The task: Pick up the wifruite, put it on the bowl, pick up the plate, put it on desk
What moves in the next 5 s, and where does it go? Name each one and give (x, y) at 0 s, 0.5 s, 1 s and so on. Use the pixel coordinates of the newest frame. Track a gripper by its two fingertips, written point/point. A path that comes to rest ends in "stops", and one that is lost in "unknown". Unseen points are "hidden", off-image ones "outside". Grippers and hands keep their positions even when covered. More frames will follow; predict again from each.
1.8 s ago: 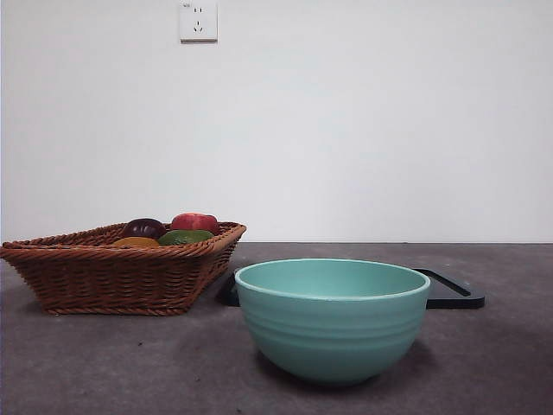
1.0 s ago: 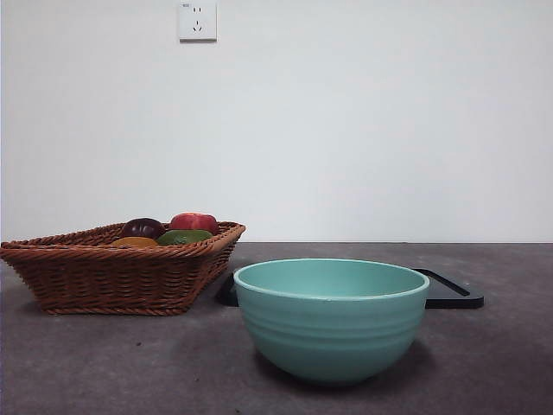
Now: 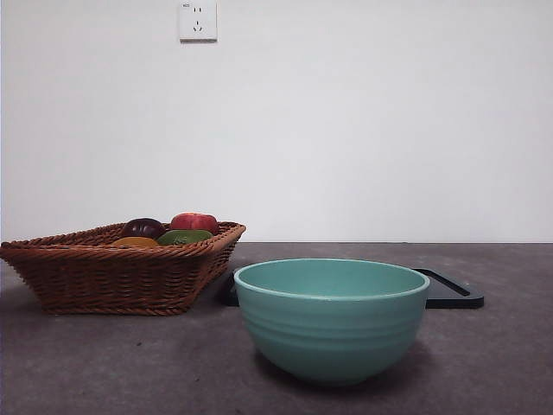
brown kiwifruit: (135, 259) (135, 259) (135, 259) (135, 259) (135, 259) (135, 259) (135, 259) (133, 259) (168, 134) (289, 147) (317, 251)
left gripper: outside outside outside (0, 78)/(12, 45) (55, 112)/(103, 86) (93, 193)/(158, 181) (104, 259)/(167, 257) (109, 263)/(156, 262) (146, 128)/(198, 123) (270, 146)/(327, 130) (293, 246)/(350, 241)

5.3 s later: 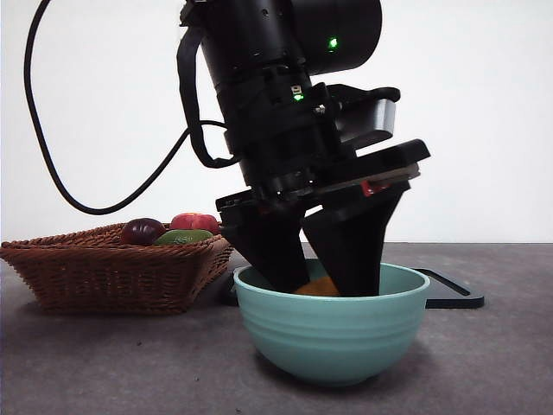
teal bowl: (332, 321) (332, 321) (332, 321) (332, 321) (332, 321) (332, 321) (332, 321) (326, 300) (313, 227) (335, 231) (335, 261)
left gripper: (307, 307)/(364, 309) (308, 220)/(369, 213) (168, 16)/(205, 0) (57, 18)/(84, 0) (52, 27)/(78, 0) (59, 24)/(85, 0) (59, 24)/(85, 0) (59, 24)/(85, 0) (59, 24)/(85, 0) (59, 24)/(85, 0) (64, 22)/(90, 0)
right gripper: outside outside outside outside outside (453, 126)/(508, 173) (379, 254)/(416, 266) (369, 278)/(380, 280) (359, 209)/(367, 212) (371, 222)/(377, 223) (378, 208)/(392, 212)

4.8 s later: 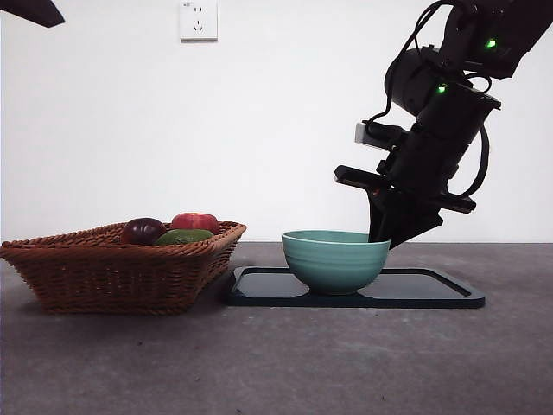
left gripper: (59, 24)/(85, 0) (72, 18)/(98, 0) (102, 2)/(128, 0) outside outside (185, 35)/(214, 2) (297, 118)/(329, 104) (323, 208)/(352, 204) (327, 239)/(356, 235) (336, 260)/(361, 258) (332, 227)/(357, 225)
right gripper: (371, 252)/(377, 254) (392, 132)/(418, 141) (453, 7)/(483, 17) (472, 32)/(505, 61) (472, 27)/(505, 57) (475, 28)/(508, 58) (518, 3)/(547, 36) outside outside outside outside

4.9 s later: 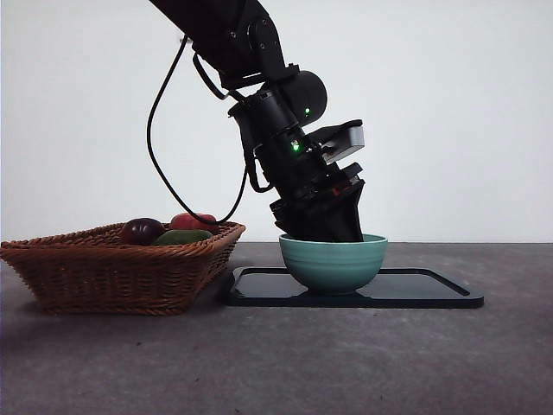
brown kiwifruit: hidden (323, 149) hidden (86, 114) (100, 178) (121, 246) (133, 261) stops
left gripper: (339, 262)/(361, 260) (314, 143)/(347, 138) outside (69, 106)/(121, 110) (85, 171)/(134, 173) (104, 242)/(148, 243) (109, 250)/(161, 251) (102, 159)/(157, 133) (80, 50)/(124, 0) (36, 29)/(66, 0) (38, 28)/(67, 0)

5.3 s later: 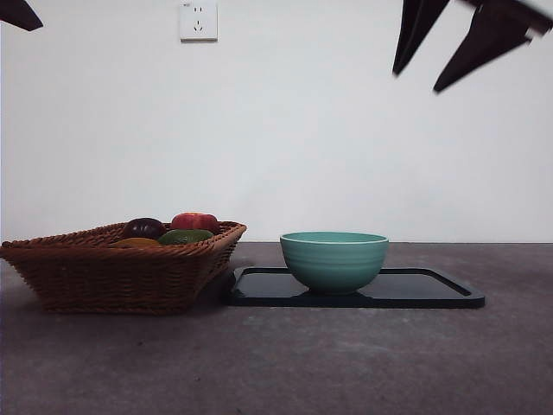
teal bowl: (334, 262) (334, 262) (334, 262) (354, 167) (372, 109) (350, 248) (335, 315) stops
right gripper: (396, 74)/(436, 92) (366, 201)/(403, 209) (370, 243)/(380, 246) (396, 158)/(402, 160) (417, 99)/(426, 101) (390, 223)/(400, 225) (382, 286)/(395, 287) (365, 260)/(413, 262) (405, 48)/(451, 83) (488, 0)/(521, 56) (489, 1)/(520, 55)

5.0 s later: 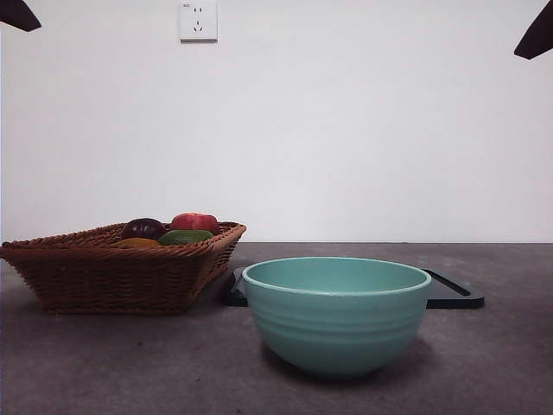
right gripper: (488, 0)/(521, 56) (497, 22)/(506, 31) stops

